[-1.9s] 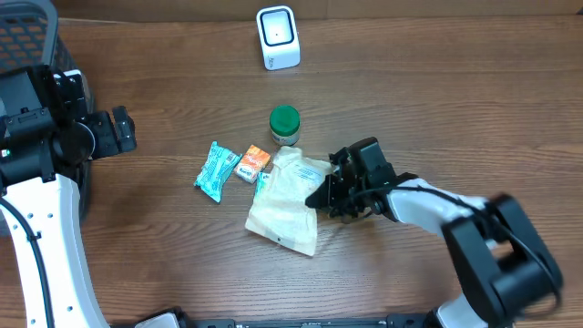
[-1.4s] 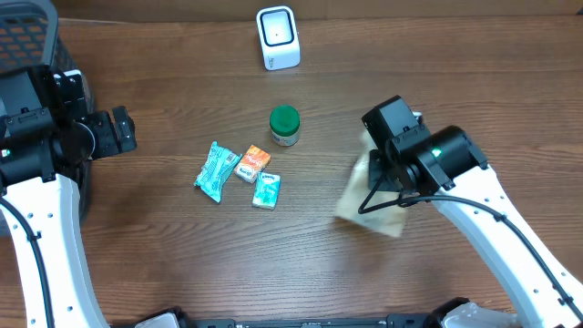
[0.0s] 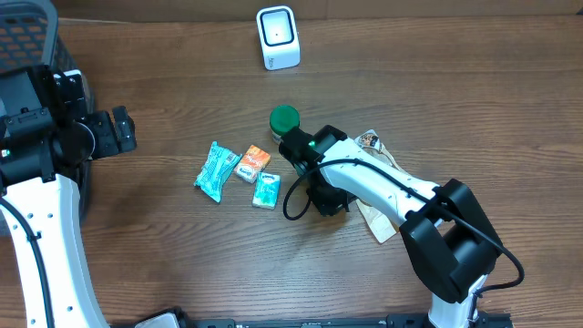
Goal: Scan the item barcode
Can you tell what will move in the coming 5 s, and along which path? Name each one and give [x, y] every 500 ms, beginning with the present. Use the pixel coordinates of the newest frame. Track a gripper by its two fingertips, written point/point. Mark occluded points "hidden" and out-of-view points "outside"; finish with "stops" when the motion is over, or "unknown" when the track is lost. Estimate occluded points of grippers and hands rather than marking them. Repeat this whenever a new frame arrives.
beige and brown food pouch: [377, 186] [377, 186] [377, 186] [377, 186] [373, 187] [363, 191] [347, 196] [333, 196] [332, 190] [355, 176] [361, 187]
robot's right gripper: [339, 207]/[350, 198] [349, 152]/[382, 144] [406, 140]/[438, 140] [396, 158]/[423, 159] [379, 181]/[399, 182] [367, 176]/[381, 179] [349, 177]/[359, 179] [341, 175]/[345, 177] [344, 175]/[344, 175] [363, 143]/[363, 143] [364, 170]/[364, 170]

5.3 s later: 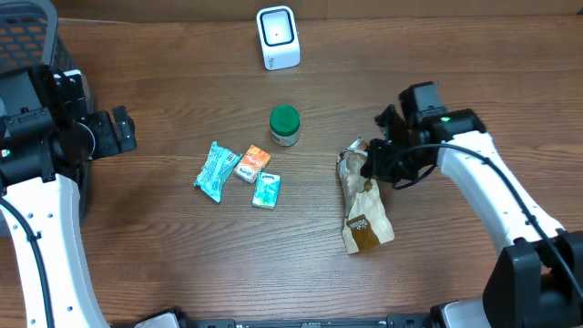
beige and brown food pouch: [363, 198] [348, 203] [336, 200] [341, 165] [339, 143] [345, 106] hidden [333, 16] [310, 25] [308, 36] [295, 38]
robot's right gripper: [363, 174]/[363, 174] [326, 198]/[335, 198] [329, 190]/[329, 190] [341, 152]/[341, 152] [342, 128]/[342, 128] [340, 103]/[340, 103] outside [316, 6]/[316, 6] [302, 21]/[302, 21] [304, 34]/[304, 34] [291, 39]/[291, 39]

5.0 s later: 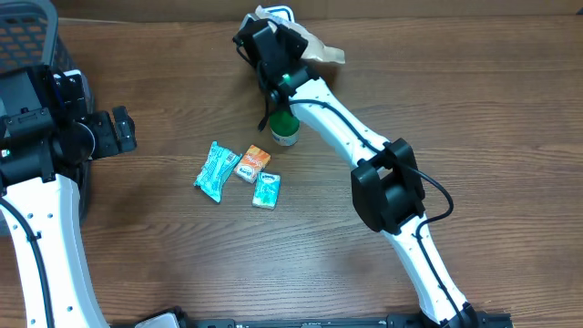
beige and brown food pouch: [295, 38] hidden hidden [464, 134] [463, 146] [462, 155] stops
jar with green lid: [285, 125] [285, 125] [285, 125] [285, 125] [285, 125] [285, 125] [285, 125] [285, 125] [286, 125] [294, 134] [301, 144]
robot's right gripper: [291, 39]/[291, 39] [332, 23]/[332, 23] [477, 75]/[477, 75] [486, 122]/[486, 122] [476, 128]/[505, 152] [453, 94]/[484, 116] [336, 86]/[370, 88] [273, 116]/[307, 110] [267, 129]/[304, 115] [279, 135]/[301, 122] [303, 162]/[325, 138]

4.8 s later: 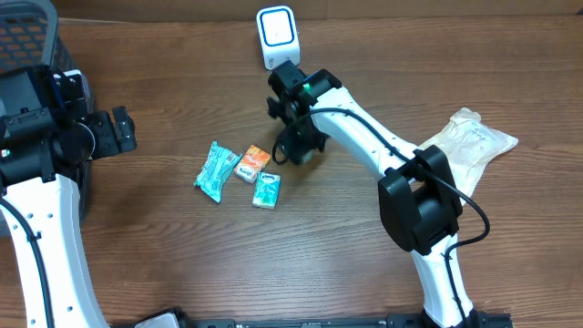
jar with green lid: [302, 143] [300, 144] [300, 145] [300, 145] [301, 147] [303, 148] [305, 150] [307, 152] [310, 149] stops
robot's right gripper: [294, 158]/[317, 137] [292, 152]/[318, 129] [288, 122]/[328, 137] [291, 130]/[319, 145] [290, 139]/[316, 141] [295, 153]/[311, 133] [302, 159]/[308, 128] [290, 160]/[306, 135] [302, 148]/[327, 131] [298, 152]/[324, 134] [301, 151]/[324, 135]

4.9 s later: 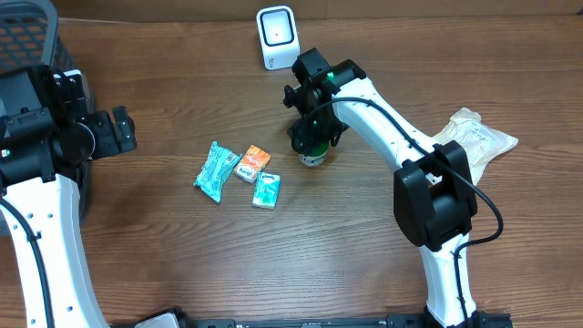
jar with green lid: [312, 147] [314, 147] [316, 150] [317, 150] [319, 150] [322, 154] [324, 155] [327, 157] stops
robot's right gripper: [301, 150]/[324, 134] [306, 155]/[327, 140] [305, 159]/[332, 140] [302, 153]/[329, 138] [305, 152]/[330, 139] [310, 154]/[335, 143] [313, 158]/[342, 146] [316, 159]/[344, 148] [319, 164]/[348, 152] stops

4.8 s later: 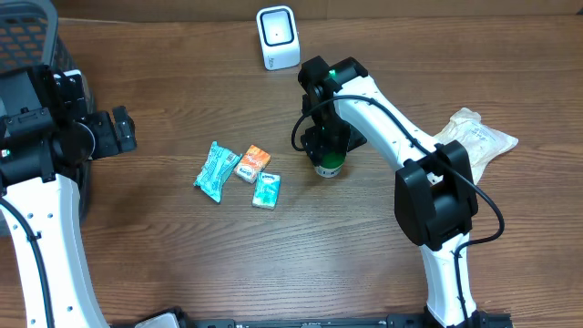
jar with green lid: [329, 158] [330, 160] [319, 153] [302, 120] [298, 95] [289, 101] [282, 75] [277, 22] [277, 7] stops
robot's right gripper: [318, 164]/[346, 150] [322, 168]/[346, 155] [316, 161]/[339, 151] [297, 119]/[314, 124] [304, 82]/[307, 98] [301, 86]/[307, 98] [271, 104]/[294, 97] [273, 23]/[301, 13] [268, 17]/[294, 5] [272, 19]/[298, 6] [276, 14]/[301, 3]

